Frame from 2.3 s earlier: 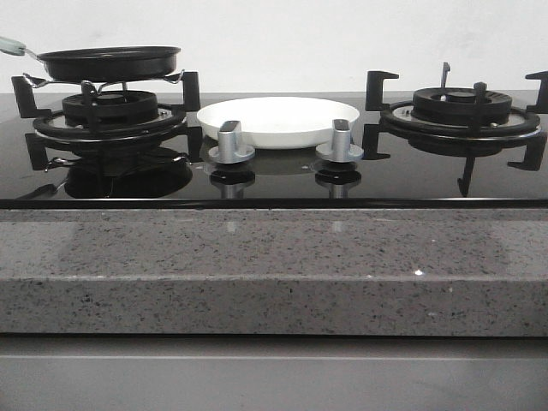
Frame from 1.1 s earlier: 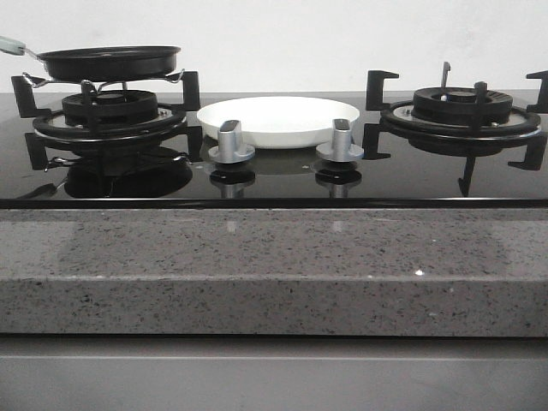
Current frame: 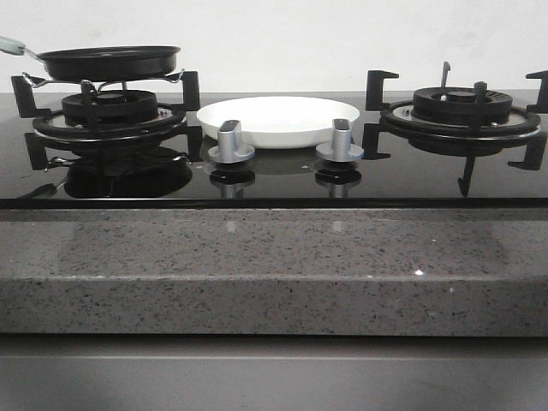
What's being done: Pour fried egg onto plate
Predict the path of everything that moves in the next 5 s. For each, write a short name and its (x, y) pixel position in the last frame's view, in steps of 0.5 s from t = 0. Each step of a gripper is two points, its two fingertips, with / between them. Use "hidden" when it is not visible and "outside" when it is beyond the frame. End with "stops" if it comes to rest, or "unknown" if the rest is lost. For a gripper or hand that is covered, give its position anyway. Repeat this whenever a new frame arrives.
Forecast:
white plate: (278, 122) (278, 122) (278, 122) (278, 122) (278, 122) (278, 122) (278, 122) (278, 123) (279, 125) (272, 74) (269, 77)
robot's right gripper: outside outside outside outside (451, 6)/(494, 7) (363, 69)/(395, 69) (343, 107)/(371, 105) (346, 116)/(373, 117) (350, 116)/(354, 117) (342, 61)/(344, 62) outside

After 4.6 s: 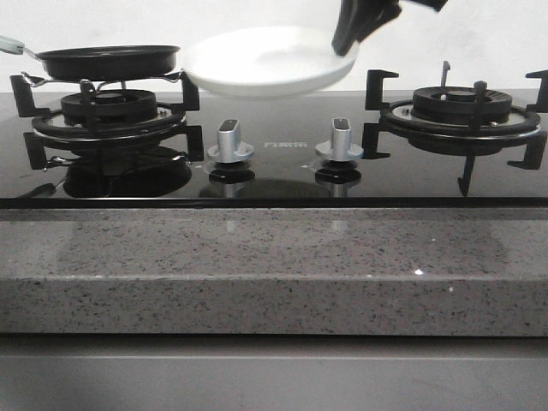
white plate: (270, 62) (269, 81) (267, 100) (266, 120) stops
robot's right gripper: (342, 45)/(345, 46) outside (366, 61)/(369, 62) (357, 95)/(359, 96) stops

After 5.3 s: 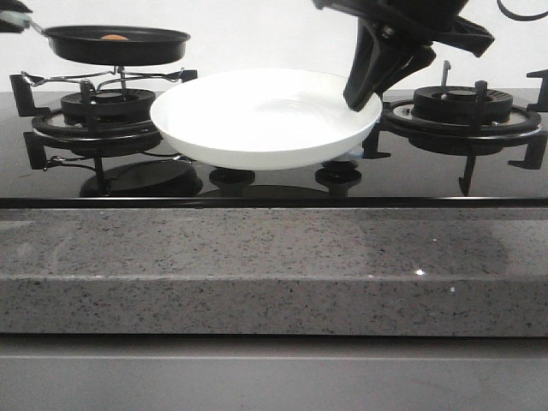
black frying pan: (111, 44) (127, 4) (171, 7) (216, 10) (218, 12) (190, 10) (124, 12) (94, 45) (94, 62) stops
fried egg: (115, 45) (141, 2) (182, 11) (223, 21) (252, 81) (271, 118) stops

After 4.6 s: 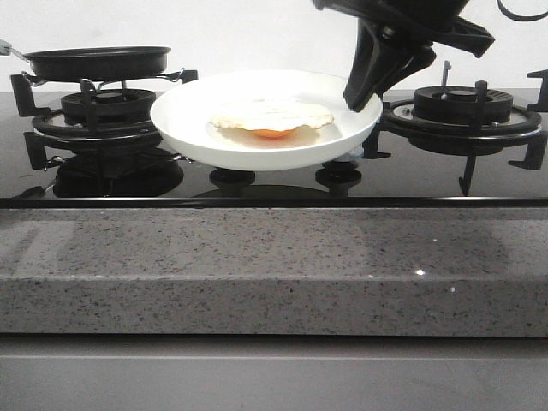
white plate: (266, 120) (266, 120) (266, 120) (266, 120) (266, 120) (261, 85) (268, 94) (280, 117) (278, 123) stops
fried egg: (271, 119) (271, 119) (271, 119) (271, 119) (271, 119) (265, 86) (272, 95) (283, 117) (282, 123) stops
robot's right gripper: (356, 95)/(359, 96) (356, 95)/(359, 95) (356, 95)/(359, 95) (356, 95)/(359, 95) (356, 95)/(359, 95) (353, 81)/(356, 81) (357, 33)/(360, 33) (349, 100)/(351, 100) (336, 97)/(360, 101) outside outside

